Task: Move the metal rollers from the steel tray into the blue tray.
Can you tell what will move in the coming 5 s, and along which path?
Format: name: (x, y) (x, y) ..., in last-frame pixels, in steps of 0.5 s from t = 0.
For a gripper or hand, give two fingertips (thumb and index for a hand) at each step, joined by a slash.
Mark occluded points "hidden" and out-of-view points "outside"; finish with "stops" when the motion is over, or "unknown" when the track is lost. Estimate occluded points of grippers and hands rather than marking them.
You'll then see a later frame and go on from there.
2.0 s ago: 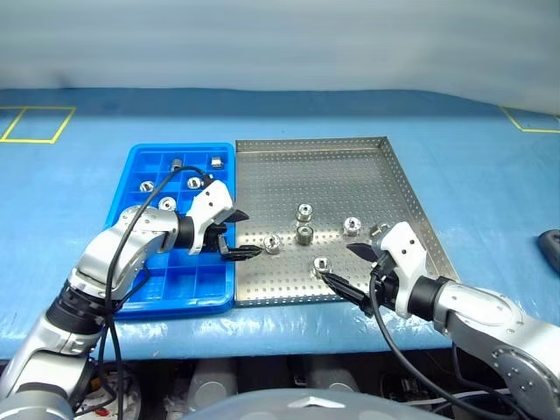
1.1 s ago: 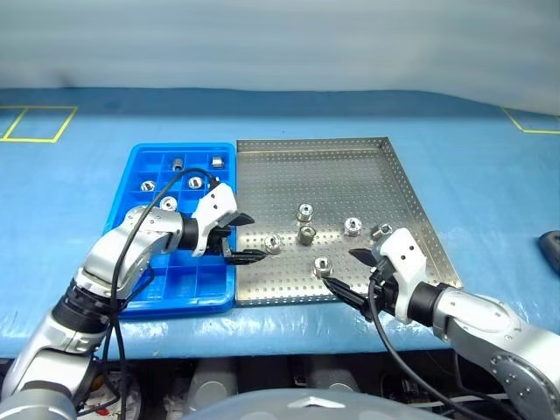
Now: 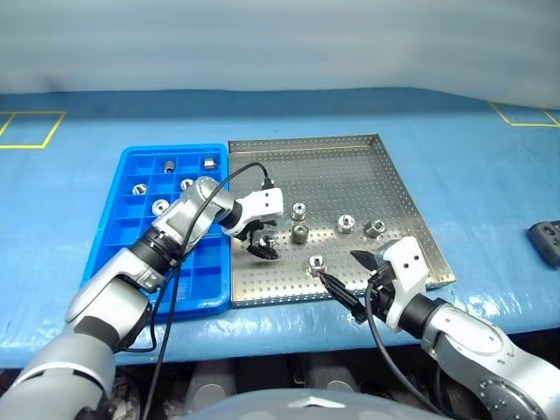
silver metal roller: (267, 241) (265, 239) (242, 185) (179, 192) (154, 208) hidden hidden hidden (124, 236) (115, 242) (117, 240)
silver metal roller: (298, 211) (297, 211) (297, 211) (313, 213) hidden hidden (318, 214) (308, 213) (299, 211) (291, 209) (271, 178)
dark metal roller: (300, 234) (298, 234) (298, 234) (312, 235) hidden hidden hidden (306, 234) (300, 234) (293, 233) (295, 233)
silver metal roller: (346, 224) (345, 224) (345, 224) hidden (375, 236) (371, 234) (367, 232) (356, 228) (347, 224) (339, 222) (341, 222)
silver metal roller: (374, 228) (374, 228) (374, 228) (397, 240) (404, 245) (400, 242) (396, 240) (384, 233) (375, 229) (367, 226) hidden
left gripper: (277, 224)/(278, 256) (270, 231)/(269, 251) (246, 179)/(258, 190) (173, 188)/(193, 192) (146, 203)/(169, 207) (139, 201)/(174, 204) (131, 199)/(180, 202) (224, 176)/(257, 193) (268, 185)/(288, 203) (285, 198)/(295, 214) (266, 172)/(283, 183)
right gripper: (318, 273)/(350, 252) (317, 270)/(348, 249) (303, 256)/(334, 234) (266, 253)/(291, 223) (254, 259)/(277, 227) (260, 256)/(286, 229) (267, 253)/(296, 230) (295, 252)/(329, 235) (311, 254)/(347, 241) (318, 252)/(356, 243) (299, 239)/(337, 224)

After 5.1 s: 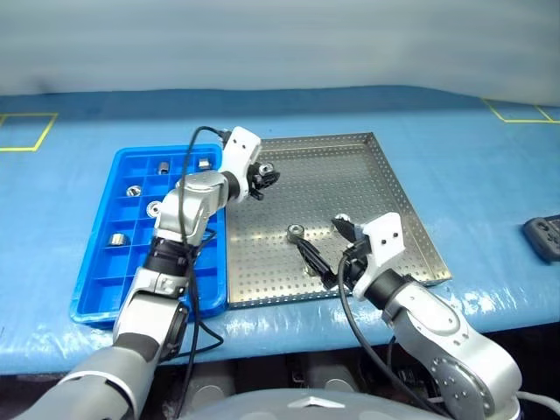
silver metal roller: (118, 239) hidden (161, 215) hidden hidden (121, 236) (109, 243) (113, 241) hidden hidden (216, 195)
silver metal roller: (266, 171) (182, 182) (173, 221) (183, 237) hidden hidden (136, 263) (136, 263) hidden hidden (230, 221)
dark metal roller: (296, 233) hidden (330, 239) (328, 240) (321, 238) (299, 233) (289, 232) (279, 224) (223, 196) (186, 219) (162, 235)
silver metal roller: (312, 265) (333, 273) hidden hidden hidden (316, 265) (308, 262) (310, 263) (324, 269) hidden hidden
silver metal roller: (342, 222) (368, 233) (378, 237) (378, 238) hidden (345, 224) (335, 220) (335, 220) (358, 228) (399, 253) (432, 273)
silver metal roller: hidden (398, 241) (408, 247) (407, 247) (400, 243) (374, 228) (363, 224) (366, 225) (387, 234) (430, 265) (464, 290)
left gripper: (261, 165)/(279, 174) (170, 178)/(198, 184) (161, 215)/(188, 222) (176, 219)/(210, 226) (209, 180)/(248, 202) (275, 198)/(295, 225) (284, 216)/(301, 240) (277, 214)/(291, 231) (216, 188)/(240, 200) (176, 212)/(203, 221) (149, 229)/(178, 234)
right gripper: (294, 236)/(332, 220) (242, 244)/(268, 213) (232, 256)/(253, 221) (243, 255)/(267, 223) (288, 246)/(320, 222) (317, 258)/(354, 243) (314, 257)/(353, 243) (305, 245)/(343, 228) (263, 237)/(291, 207) (234, 254)/(254, 218) (212, 267)/(228, 225)

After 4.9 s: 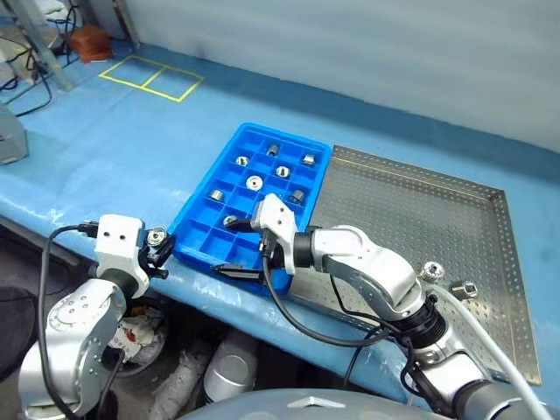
silver metal roller: (216, 195) (218, 195) (204, 199) (190, 203) hidden (106, 246) (109, 243) (113, 240) (115, 239) (118, 237) (123, 234)
silver metal roller: (230, 221) (232, 221) (219, 225) (207, 229) hidden (134, 266) hidden hidden hidden hidden hidden
dark metal roller: (157, 238) (181, 221) (180, 234) (166, 250) hidden (92, 305) hidden hidden hidden hidden hidden
silver metal roller: hidden hidden hidden hidden (324, 268) (306, 263) (308, 264) (311, 264) (312, 263) (316, 260) (320, 252)
silver metal roller: (431, 272) (435, 275) (422, 264) (408, 255) (355, 228) (333, 220) (335, 221) (339, 222) (340, 222) (341, 222) hidden
silver metal roller: (464, 290) (467, 293) (453, 281) (439, 269) (383, 233) (361, 223) hidden hidden (370, 226) (372, 226) (376, 228)
left gripper: (144, 232)/(173, 237) (170, 216)/(199, 221) (168, 227)/(198, 234) (188, 189)/(223, 206) (271, 195)/(292, 225) (297, 222)/(309, 258) (288, 231)/(297, 259) (273, 234)/(280, 254) (264, 229)/(280, 265) (262, 225)/(281, 260) (252, 207)/(278, 235)
right gripper: (210, 268)/(225, 226) (220, 263)/(238, 224) (224, 261)/(241, 222) (241, 255)/(263, 219) (305, 257)/(340, 238) (330, 265)/(370, 254) (321, 259)/(357, 248) (308, 254)/(338, 243) (295, 262)/(322, 247) (299, 266)/(322, 247) (312, 258)/(325, 238)

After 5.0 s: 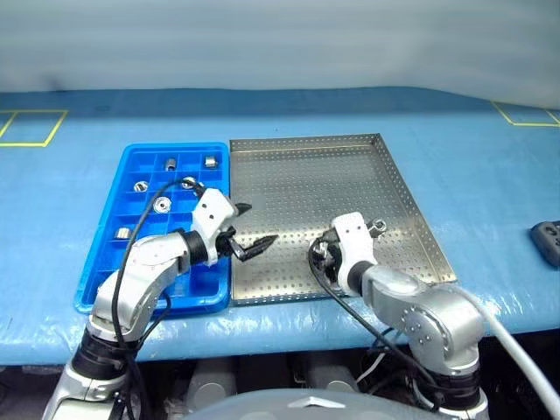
silver metal roller: (123, 234) hidden (187, 203) (218, 195) (217, 195) hidden (161, 215) (143, 224) (129, 231) (135, 227) (155, 217)
silver metal roller: hidden hidden (204, 229) (231, 221) (230, 222) hidden hidden hidden (154, 254) (158, 251) (176, 241)
dark metal roller: hidden hidden (163, 250) (191, 238) (190, 237) hidden hidden hidden (112, 288) (118, 283) hidden
silver metal roller: (320, 252) (278, 202) (247, 197) (251, 206) (263, 205) (246, 213) (217, 222) (202, 226) (190, 230) hidden (216, 220)
silver metal roller: hidden hidden (404, 253) (435, 274) (435, 274) (414, 256) (384, 239) (366, 232) (350, 228) (316, 207) (267, 202)
silver metal roller: (376, 228) (398, 239) (437, 266) (467, 293) (467, 293) (446, 273) (415, 251) (398, 240) (384, 232) (388, 235) (408, 246)
left gripper: (252, 207)/(278, 235) (181, 190)/(218, 208) (144, 212)/(188, 221) (149, 207)/(192, 219) (167, 202)/(209, 215) (212, 198)/(244, 217) (247, 201)/(278, 225) (262, 206)/(292, 235) (274, 211)/(302, 243) (246, 201)/(278, 229) (198, 208)/(235, 231)
right gripper: (312, 258)/(325, 238) (269, 210)/(289, 197) (238, 206)/(257, 192) (245, 215)/(262, 200) (256, 213)/(273, 199) (287, 196)/(315, 188) (311, 202)/(341, 197) (323, 211)/(350, 207) (331, 222)/(355, 217) (304, 208)/(322, 197) (258, 211)/(275, 195)

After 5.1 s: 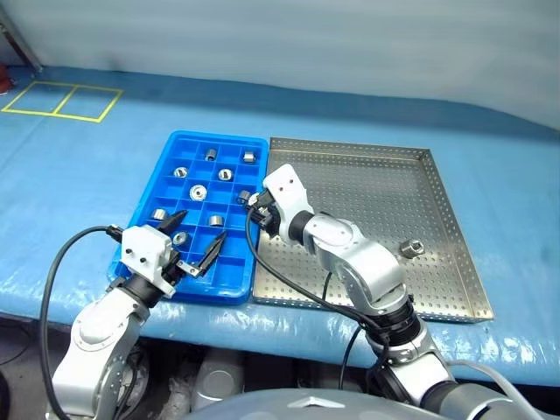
silver metal roller: (159, 214) (168, 211) (171, 210) (155, 218) (129, 231) (125, 234) (125, 233) (127, 232) hidden (183, 206) (215, 196)
silver metal roller: (180, 239) (187, 236) (190, 234) (176, 241) (153, 253) (150, 255) (151, 255) (152, 255) hidden (201, 231) (228, 223)
dark metal roller: hidden hidden hidden hidden (112, 288) (109, 291) (109, 291) (114, 287) (132, 271) (161, 254) (188, 238)
silver metal roller: (216, 220) (223, 219) (226, 219) (211, 223) (188, 230) (186, 232) (187, 232) (191, 230) (209, 223) (230, 218) hidden
silver metal roller: (256, 201) (248, 221) (248, 240) (246, 249) hidden hidden hidden hidden (231, 253) (250, 247) hidden
silver metal roller: (412, 249) (419, 254) (422, 255) (423, 255) hidden (379, 230) (370, 227) (342, 214) (284, 193) (239, 223) (236, 248)
left gripper: (187, 211)/(226, 232) (193, 215)/(230, 236) (203, 216)/(238, 239) (232, 210)/(264, 240) (265, 210)/(290, 242) (269, 215)/(293, 247) (264, 217)/(289, 248) (246, 213)/(273, 240) (201, 209)/(237, 229) (168, 230)/(209, 246) (169, 241)/(210, 259)
right gripper: (248, 213)/(265, 195) (235, 223)/(256, 209) (229, 231)/(255, 216) (282, 217)/(311, 208) (351, 215)/(382, 212) (367, 225)/(393, 217) (358, 227)/(379, 215) (332, 218)/(351, 205) (268, 196)/(293, 187) (223, 231)/(248, 215) (220, 255)/(246, 236)

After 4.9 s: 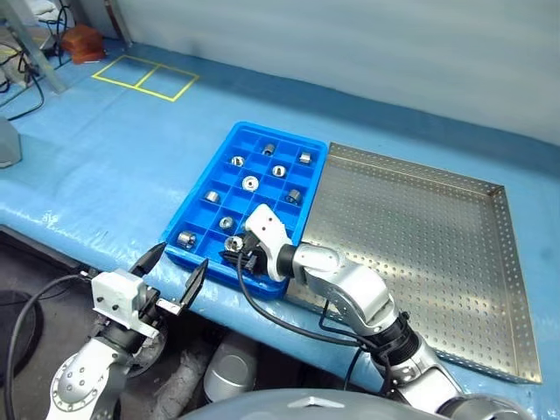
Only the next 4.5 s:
silver metal roller: (213, 197) (223, 193) (208, 197) (194, 201) (188, 203) (182, 205) (179, 207) (177, 207) (175, 208) (172, 209)
silver metal roller: (227, 223) (235, 220) (222, 224) (211, 226) (205, 229) (200, 229) hidden hidden hidden (440, 276)
dark metal roller: (186, 239) (195, 235) (182, 241) (169, 246) (163, 249) (158, 252) (156, 254) hidden hidden hidden
silver metal roller: hidden (270, 213) (258, 211) (243, 206) (229, 206) (205, 220) hidden hidden hidden (457, 270)
silver metal roller: hidden hidden (273, 244) (262, 245) (258, 245) (253, 245) (251, 246) stops
silver metal roller: (234, 245) (248, 258) (239, 261) (227, 264) (222, 264) (218, 265) (216, 266) (215, 267) stops
left gripper: (166, 242)/(207, 259) (181, 235)/(220, 258) (197, 229)/(232, 255) (197, 230)/(233, 256) (199, 230)/(234, 257) stops
right gripper: (220, 254)/(244, 237) (223, 259)/(252, 229) (242, 251)/(269, 223) stops
human hand: outside (486, 244)/(477, 231) (259, 207)/(259, 197) (242, 204)/(238, 194) (233, 217)/(223, 201) (265, 231)/(249, 213) (553, 224)/(528, 199) outside outside (436, 290)/(417, 268)

